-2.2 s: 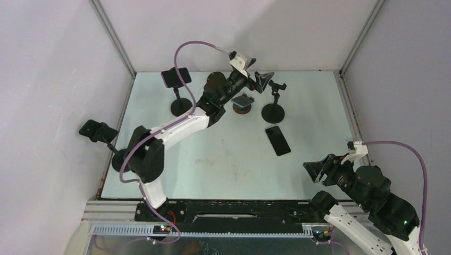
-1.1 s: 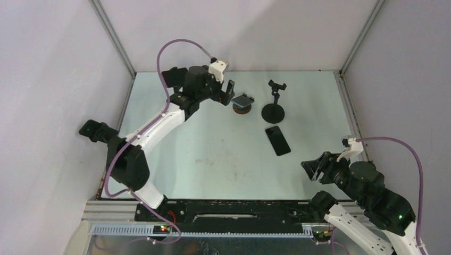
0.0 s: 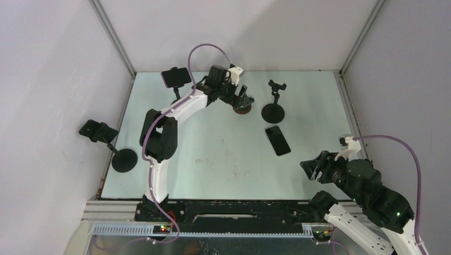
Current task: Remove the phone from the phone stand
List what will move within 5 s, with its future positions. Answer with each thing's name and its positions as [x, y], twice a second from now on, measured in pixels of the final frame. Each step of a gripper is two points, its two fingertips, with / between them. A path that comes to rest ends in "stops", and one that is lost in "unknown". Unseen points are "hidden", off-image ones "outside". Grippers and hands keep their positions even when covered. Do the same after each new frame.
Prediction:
black phone with light blue edge: [242, 101] [242, 101] [242, 101] [242, 101] [242, 101] [242, 101] [242, 101] [242, 99] [241, 95] [242, 89] [240, 111]
robot's left gripper: [230, 95]/[244, 103] [235, 93]/[249, 101] [233, 96]/[247, 104] [232, 99]/[246, 108] [232, 99]/[246, 108] [233, 98]/[247, 106] [235, 98]/[246, 105] [235, 98]/[246, 104] [233, 90]/[245, 97] [235, 83]/[247, 89] [234, 102]/[243, 110]

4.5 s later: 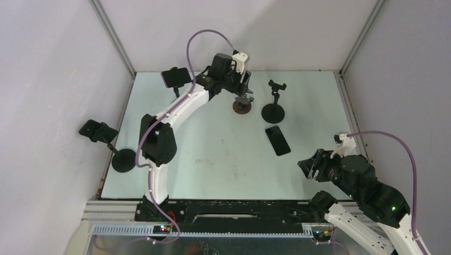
black phone with light blue edge: [242, 88] [240, 113] [240, 132] [243, 141] [249, 146] [254, 151] [259, 150] stops
robot's left gripper: [235, 83]/[247, 89] [234, 104]/[243, 112] [235, 124]/[243, 133] [241, 133]/[244, 145] [251, 135]/[247, 148] [258, 142]/[251, 154] [262, 141]/[255, 153] [260, 142]/[253, 154] [259, 144]/[253, 155] [255, 144]/[250, 156] [255, 142]/[250, 154]

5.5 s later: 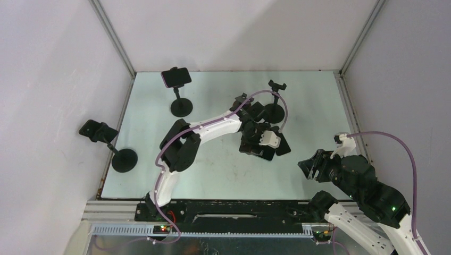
robot's left gripper: [256, 137]/[251, 154] [248, 127]/[255, 146] [241, 152]/[257, 151] [244, 154]/[260, 148] [242, 154]/[258, 147] [242, 143]/[256, 134] [246, 130]/[261, 122] [243, 130]/[260, 124] [238, 147]/[254, 141] [243, 142]/[259, 135] [245, 137]/[261, 130]
robot's right gripper: [299, 162]/[311, 161] [296, 162]/[307, 161] [286, 162]/[297, 161] [287, 162]/[298, 161] [287, 162]/[299, 161] stops

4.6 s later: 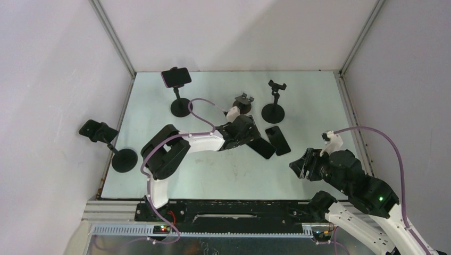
robot's left gripper: [242, 140]/[259, 133] [246, 136]/[262, 129] [247, 132]/[264, 126] [227, 133]/[246, 129] [212, 149]/[230, 147] [205, 156]/[222, 154] [204, 157]/[222, 155] [205, 159]/[222, 157] [202, 155]/[219, 153] [176, 121]/[195, 114] [153, 93]/[168, 83]
robot's right gripper: [290, 164]/[301, 163] [290, 164]/[301, 163] [290, 164]/[302, 163] [277, 158]/[290, 157] [270, 145]/[283, 145] [267, 145]/[279, 144] [264, 141]/[276, 141] [257, 152]/[269, 150] [264, 145]/[276, 143] [269, 147]/[282, 144] [271, 151]/[284, 149]

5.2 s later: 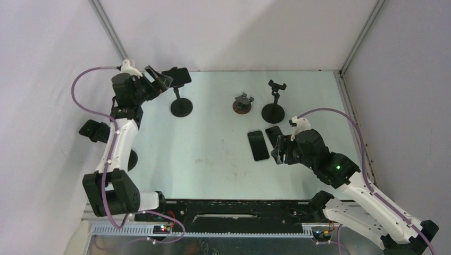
phone with pink case: [176, 77] [176, 77] [176, 77] [177, 78] [189, 87] [212, 111] [227, 140] [235, 154] [239, 158] [234, 148] [227, 143]
black phone stand with round base: [180, 96] [180, 96] [180, 96] [180, 96] [192, 104] [214, 127] [224, 152] [230, 164] [235, 168] [232, 162] [223, 157]
robot's left gripper: [159, 86]/[171, 78] [159, 81]/[170, 75] [166, 79]/[174, 75] [171, 78]/[173, 76] [187, 84]/[188, 84] [207, 108]/[208, 108] [223, 138]/[224, 139] [230, 149]/[230, 150] [234, 153]/[234, 154] [231, 142]/[232, 143] [225, 141]/[226, 142]
robot's right gripper: [272, 152]/[285, 150] [272, 154]/[285, 152] [273, 156]/[286, 153] [274, 157]/[287, 155] [273, 158]/[286, 155] [273, 157]/[286, 155] [264, 157]/[274, 150] [255, 178]/[262, 160] [254, 182]/[259, 163] [248, 176]/[254, 156] [249, 171]/[257, 152]

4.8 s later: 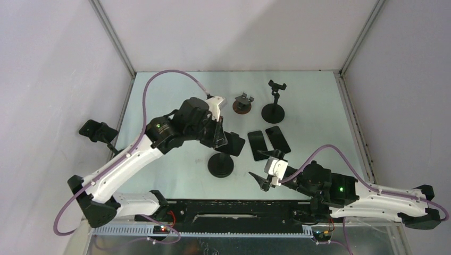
phone with pink case: [228, 143] [227, 144] [224, 146] [221, 148] [221, 149] [221, 149] [221, 149] [221, 149] [226, 151] [248, 158] [262, 171]
black phone stand with round base: [223, 157] [222, 158] [221, 159] [220, 160] [220, 160] [220, 160] [220, 160] [220, 160] [224, 164] [241, 177] [247, 189]
robot's left gripper: [225, 141]/[226, 141] [224, 143]/[225, 144] [212, 149]/[219, 152] [203, 143]/[219, 149] [176, 131]/[194, 136] [165, 131]/[185, 134] [164, 131]/[184, 134] [164, 135]/[183, 137] [171, 138]/[190, 142] [208, 145]/[217, 160] [230, 158]/[233, 180]
robot's right gripper: [248, 171]/[256, 152] [244, 170]/[252, 150] [232, 167]/[239, 147] [225, 168]/[230, 146] [216, 159]/[221, 136] [211, 161]/[214, 136] [211, 159]/[214, 135] [206, 155]/[210, 135] [214, 158]/[216, 139] [239, 172]/[235, 150] [257, 185]/[251, 161]

